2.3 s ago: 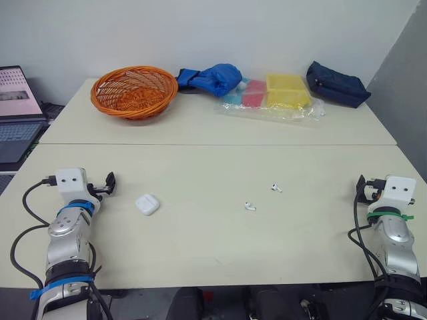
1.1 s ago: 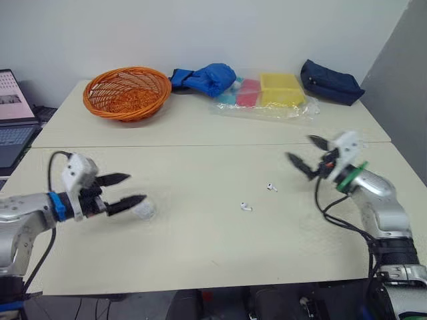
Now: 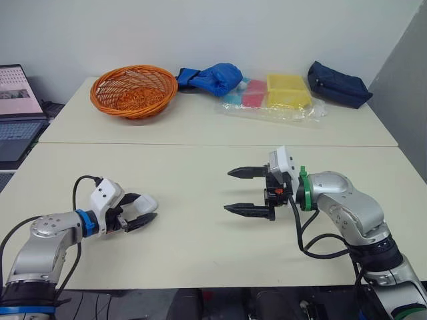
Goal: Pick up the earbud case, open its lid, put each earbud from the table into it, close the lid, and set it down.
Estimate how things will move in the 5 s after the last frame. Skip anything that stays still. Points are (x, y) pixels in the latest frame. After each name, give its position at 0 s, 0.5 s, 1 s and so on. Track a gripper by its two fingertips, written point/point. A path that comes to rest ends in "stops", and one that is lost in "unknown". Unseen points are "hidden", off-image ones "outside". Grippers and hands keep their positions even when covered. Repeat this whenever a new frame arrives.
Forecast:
white earbud case: (146, 205) (179, 172) (207, 145) (213, 144) (220, 144) (226, 143) (233, 148) (232, 157) (225, 161) stops
left gripper: (141, 195)/(157, 213) (177, 160)/(187, 183) (207, 131)/(211, 158) (214, 130)/(217, 159) (221, 128)/(223, 161) (228, 127)/(229, 162) (223, 127)/(222, 163) (213, 135)/(210, 164) (221, 146)/(216, 167) (225, 151)/(220, 171) (225, 153)/(220, 172)
right gripper: (223, 207)/(227, 173) (229, 189)/(236, 163) (232, 174)/(243, 155) (228, 168)/(239, 153) (224, 162)/(234, 150) (220, 157)/(230, 148) (223, 157)/(232, 149) (225, 165)/(236, 154) (220, 169)/(230, 158) stops

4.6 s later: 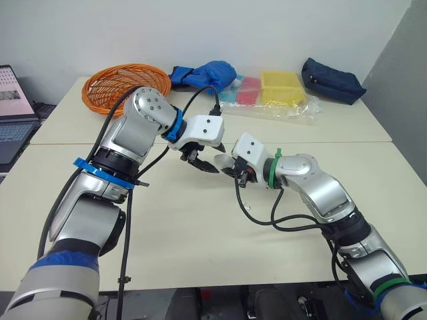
white earbud case: (225, 162) (223, 162) (222, 161) (223, 162) (224, 158) (227, 156) (230, 156) (225, 152) (207, 149) stops
left gripper: (225, 152)/(220, 173) (225, 153)/(220, 171) (222, 153)/(220, 166) (222, 155)/(221, 167) (222, 155)/(224, 165) (225, 154)/(228, 163) (228, 156)/(232, 164) (221, 153)/(228, 161) (203, 152)/(212, 159) stops
right gripper: (221, 170)/(231, 159) (220, 171)/(230, 159) (218, 169)/(228, 157) (220, 169)/(231, 151) (225, 165)/(238, 137) (232, 160)/(244, 129) (234, 149)/(248, 121) (247, 151)/(261, 126) (255, 190)/(264, 165) (238, 218)/(245, 194) (244, 213)/(248, 199)

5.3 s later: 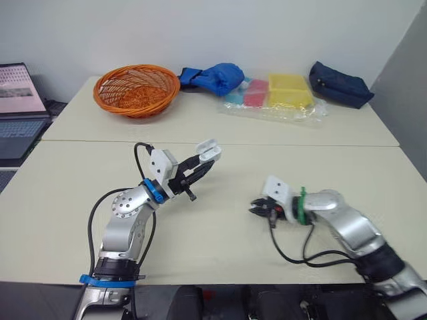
white earbud case: (209, 151) (209, 154) (209, 157) (209, 157) (209, 157) (210, 157) (213, 154) (219, 145) (220, 142) stops
white earbud: (255, 207) (309, 216) (363, 225) (366, 229) (366, 230) (353, 224) (303, 190) (218, 123) (213, 133) (216, 139) (217, 143)
left gripper: (204, 155)/(215, 161) (204, 157)/(215, 163) (204, 159)/(215, 166) (205, 160)/(216, 166) (205, 160)/(216, 166) (205, 160)/(216, 166) (208, 157)/(219, 163) (214, 149)/(227, 154) (215, 146)/(227, 153) stops
right gripper: (248, 210)/(250, 203) (303, 220)/(304, 212) (358, 230)/(357, 221) (360, 236)/(361, 220) (362, 237)/(364, 222) (349, 229)/(351, 219) (298, 194)/(301, 186) (210, 125)/(218, 117) (206, 135)/(213, 129) (209, 141)/(216, 133) (207, 145)/(219, 132)

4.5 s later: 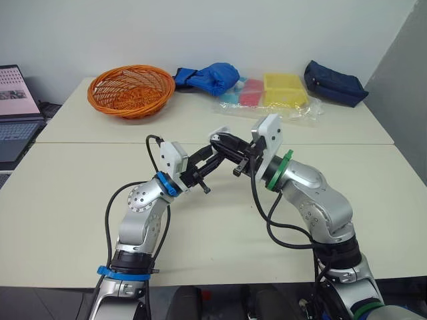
white earbud case: (221, 140) (222, 141) (220, 143) (218, 144) (218, 144) (218, 144) (217, 146) stops
white earbud: (216, 139) (217, 143) (217, 146) (215, 147) (215, 147) (215, 147) (215, 150) (214, 152) stops
white earbud: hidden hidden (274, 187) (274, 187) (273, 186) (300, 199) (349, 223) (365, 228) (374, 232) (376, 233) (369, 232)
left gripper: (216, 145)/(228, 151) (216, 146)/(228, 152) (215, 146)/(227, 152) (213, 147)/(225, 153) (212, 147)/(224, 153) (212, 147)/(224, 153) (212, 150)/(224, 156) (211, 152)/(224, 158) stops
right gripper: (209, 141)/(216, 133) (207, 145)/(219, 132) (237, 158)/(247, 139) (259, 178)/(266, 160) (263, 189)/(269, 179) (295, 203)/(297, 196) (344, 228)/(345, 218) (359, 232)/(359, 219) (369, 236)/(368, 222) (371, 238)/(371, 224) (365, 236)/(366, 226)

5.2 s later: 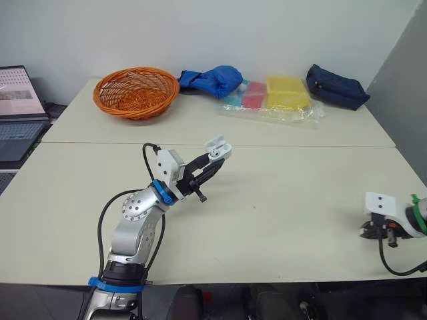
white earbud case: (218, 149) (221, 145) (223, 143) (224, 143) (224, 143) (225, 144) (229, 148) (232, 154) (234, 158) (235, 154) (238, 158)
white earbud: (216, 153) (218, 149) (221, 147) (221, 147) (221, 147) (222, 148) (226, 152) (228, 157) (230, 160) hidden hidden
white earbud: (364, 231) (254, 125) (233, 125) (232, 131) (231, 136) (231, 142) (235, 147) (238, 153) (240, 156) hidden hidden
left gripper: (213, 153)/(225, 158) (216, 150)/(228, 155) (218, 147)/(231, 153) (219, 148)/(231, 153) (219, 148)/(232, 154) (220, 147)/(232, 153) (223, 152)/(235, 158) (225, 157)/(237, 163) (227, 159)/(239, 165) (228, 154)/(240, 161) (233, 158)/(242, 164)
right gripper: (360, 235)/(362, 227) (248, 128)/(254, 121) (226, 127)/(233, 120) (226, 133)/(232, 126) (225, 138)/(233, 130) (227, 141)/(238, 127) (244, 133)/(252, 118) (235, 137)/(238, 130) (233, 142)/(235, 139) (243, 133)/(245, 130) (260, 161)/(266, 138)

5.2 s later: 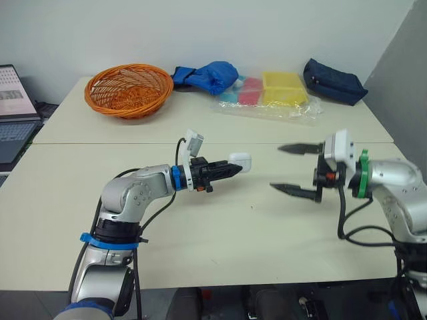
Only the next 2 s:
white earbud case: (240, 163) (233, 183) (230, 194) stops
left gripper: (236, 162)/(243, 167) (233, 181)/(238, 185) (205, 187)/(215, 191) (161, 175)/(178, 186) (156, 167)/(171, 190)
right gripper: (270, 185)/(278, 148) (265, 204)/(271, 170) (266, 207)/(272, 173) (274, 201)/(281, 169) (279, 198)/(286, 166)

